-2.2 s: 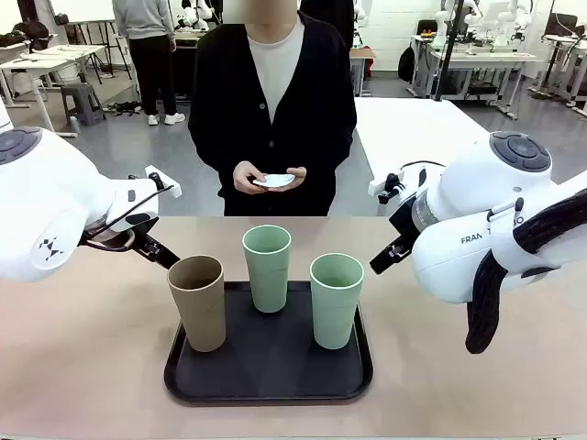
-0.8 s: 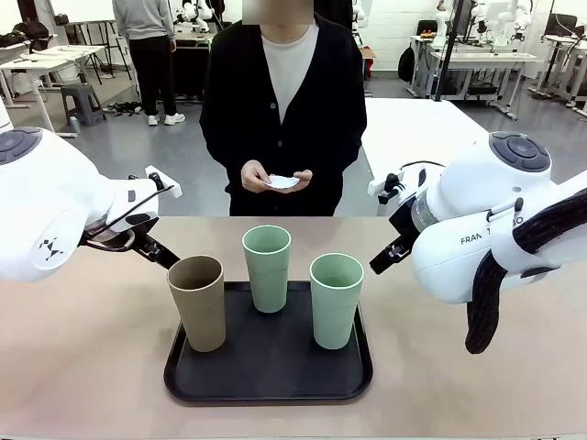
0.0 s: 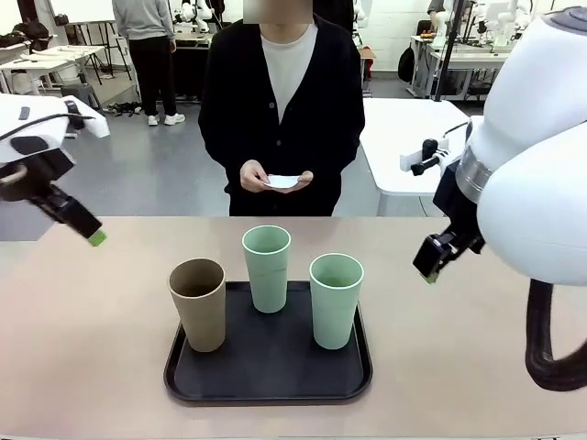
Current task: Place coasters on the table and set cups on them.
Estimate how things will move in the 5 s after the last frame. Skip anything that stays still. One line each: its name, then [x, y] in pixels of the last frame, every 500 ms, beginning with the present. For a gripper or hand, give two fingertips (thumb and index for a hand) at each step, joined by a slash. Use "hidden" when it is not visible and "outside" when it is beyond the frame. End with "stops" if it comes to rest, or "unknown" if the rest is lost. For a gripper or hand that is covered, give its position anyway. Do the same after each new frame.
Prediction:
white paper coaster: [282, 181] [278, 181] [278, 181] [279, 181] [280, 181] [278, 184] [273, 205] [273, 227] [274, 249] stops
hand on the left: [269, 181]/[271, 189] [265, 181]/[268, 189] [265, 182]/[269, 189] [266, 182]/[270, 189] [267, 182]/[270, 190] [263, 183]/[268, 190] [256, 207]/[258, 212] [259, 220]/[256, 226] [264, 230]/[256, 236] [264, 202]/[263, 209] [264, 186]/[267, 194]
hand on the right: [299, 179]/[282, 192] [296, 178]/[278, 192] [296, 178]/[278, 192] [297, 179]/[279, 192] [297, 179]/[280, 192] [294, 179]/[280, 193] [301, 177]/[285, 192] [301, 177]/[285, 191] [300, 176]/[284, 191] [290, 176]/[276, 192] [284, 176]/[271, 193]
robot's left gripper: [108, 239]/[74, 215] [92, 245]/[56, 221] [52, 241]/[34, 244] [9, 194]/[6, 226] [25, 204]/[16, 238] [25, 204]/[15, 239] [25, 204]/[15, 239] [25, 204]/[15, 239] [25, 204]/[15, 239] [25, 204]/[15, 239] [13, 214]/[5, 233]
robot's right gripper: [465, 245]/[421, 270] [476, 257]/[432, 283] [508, 246]/[471, 242] outside/[583, 247] outside stops

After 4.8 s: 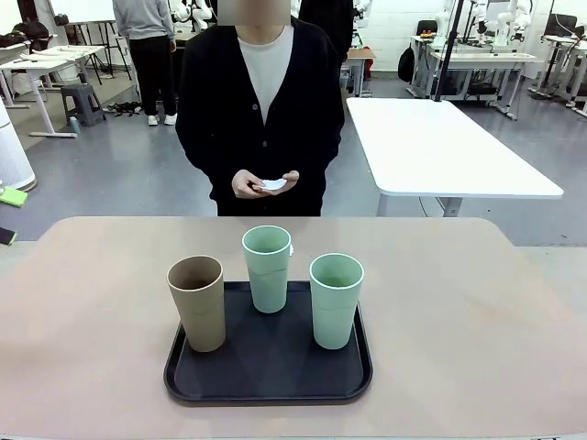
white paper coaster: [271, 184] [272, 184] [276, 183] [282, 182] stops
white paper coaster: [271, 185] [272, 185] [276, 184] [282, 183] stops
hand on the left: [263, 185]/[267, 193] [265, 186]/[267, 194] [269, 185]/[271, 193] [275, 184]/[279, 192] [277, 182]/[281, 190] [276, 182]/[281, 190] [275, 182]/[279, 190] stops
hand on the right: [283, 176]/[271, 192] [284, 177]/[272, 193] [289, 177]/[276, 192] [296, 175]/[282, 191] stops
robot's left gripper: [24, 205]/[15, 239] [21, 209]/[17, 202] [48, 249]/[67, 216] [43, 260]/[71, 228] [68, 263]/[94, 229] [105, 273]/[127, 238] [118, 285]/[142, 256] [121, 285]/[145, 256] [120, 285]/[145, 255] [135, 298]/[157, 265] [156, 308]/[178, 275]

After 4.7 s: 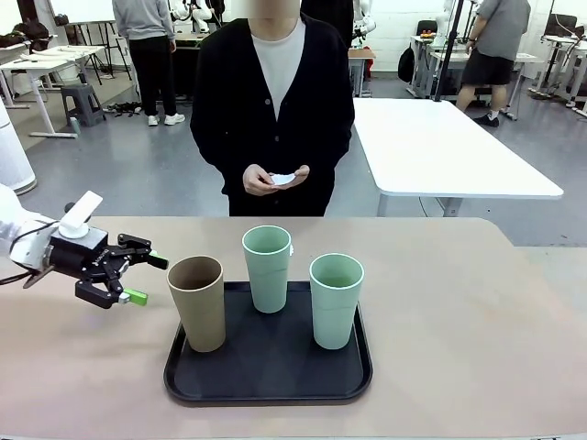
brown cup: [199, 302] [199, 302] [199, 302] [199, 302] [200, 304] [199, 296] [190, 251] [181, 227] [182, 199] [201, 161] [225, 152]
robot's left gripper: [146, 300]/[167, 266] [162, 314]/[184, 280] [176, 324]/[202, 289] [184, 322]/[211, 288] [205, 321]/[214, 310] [194, 327]/[217, 300] [186, 278]/[206, 252] [173, 239]/[190, 212] [174, 242]/[191, 215] [201, 172]/[209, 155] [228, 167]/[229, 151]

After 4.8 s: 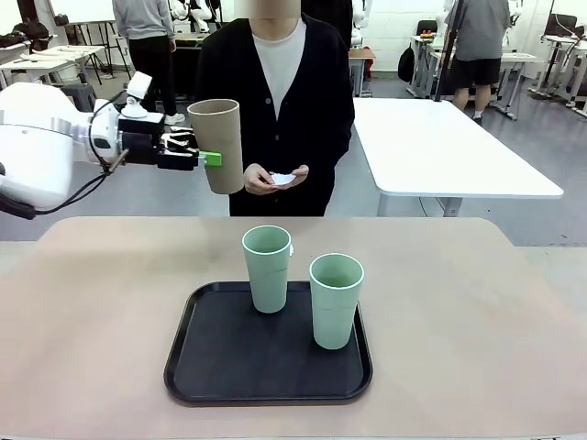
brown cup: [218, 145] [234, 164] [249, 182] [253, 186] [256, 197] [266, 206] [272, 211] [275, 214] [273, 216] stops
robot's left gripper: [221, 160]/[224, 144] [236, 180]/[236, 165] [254, 197]/[254, 182] [258, 202]/[258, 186] [258, 207]/[258, 192] [271, 220]/[269, 203] [279, 224]/[277, 206] [279, 228]/[277, 211] stops

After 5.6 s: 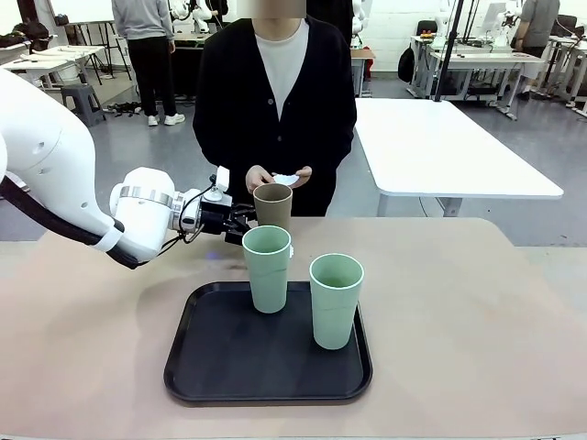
robot's left gripper: [273, 239]/[272, 220] [267, 238]/[266, 218] [244, 241]/[244, 221] [221, 226]/[217, 201] [220, 227]/[216, 202] [219, 227]/[216, 202] [218, 228]/[214, 202] [220, 225]/[212, 202] [182, 249]/[154, 236] [197, 259]/[162, 246] [198, 253]/[164, 246]

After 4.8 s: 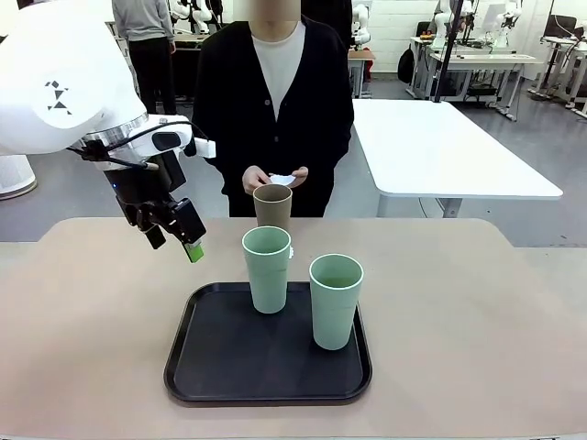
white paper coaster: [280, 180] [280, 180] [280, 180] [281, 181] [281, 181] [262, 179] [178, 200] [109, 258] [113, 262] stops
hand on the left: [271, 181]/[273, 191] [271, 181]/[273, 191] [271, 181]/[274, 191] [272, 181]/[274, 190] [272, 180]/[272, 189] [251, 179]/[251, 185] [164, 199]/[163, 203] [103, 247]/[91, 245] [123, 233]/[108, 226] [191, 211]/[184, 212] [260, 189]/[260, 197]
hand on the right: [293, 173]/[281, 190] [292, 173]/[281, 190] [292, 173]/[281, 190] [293, 173]/[282, 190] [294, 174]/[283, 190] [294, 175]/[283, 190] [293, 177]/[283, 192] [297, 179]/[285, 193] [295, 179]/[283, 193] [286, 181]/[276, 195] [276, 182]/[268, 197]
robot's left gripper: [196, 258]/[162, 246] [167, 207]/[143, 227] [45, 171]/[48, 214] outside outside stops

